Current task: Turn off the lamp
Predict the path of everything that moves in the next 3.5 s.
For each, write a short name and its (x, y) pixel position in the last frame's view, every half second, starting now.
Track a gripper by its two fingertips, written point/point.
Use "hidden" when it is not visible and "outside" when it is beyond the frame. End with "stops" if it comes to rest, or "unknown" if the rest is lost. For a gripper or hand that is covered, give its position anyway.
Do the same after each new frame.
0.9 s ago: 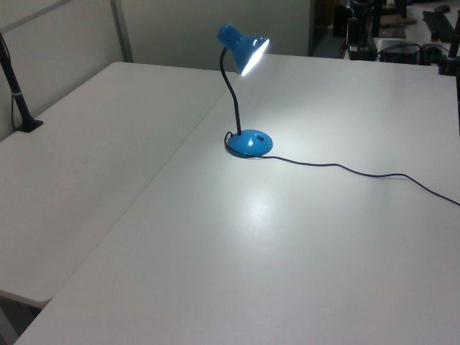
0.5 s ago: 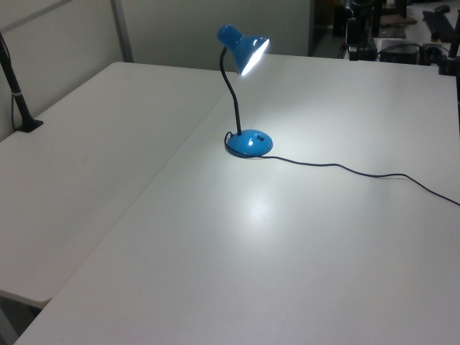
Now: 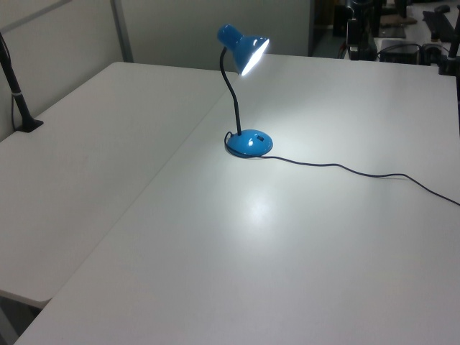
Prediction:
gripper: (364, 48)/(356, 59) (352, 61)/(352, 61) (304, 98)/(304, 99) (274, 126)/(274, 126) (268, 136)/(268, 136) (264, 137)/(264, 137) (262, 137)/(262, 137) (263, 142)/(263, 142)

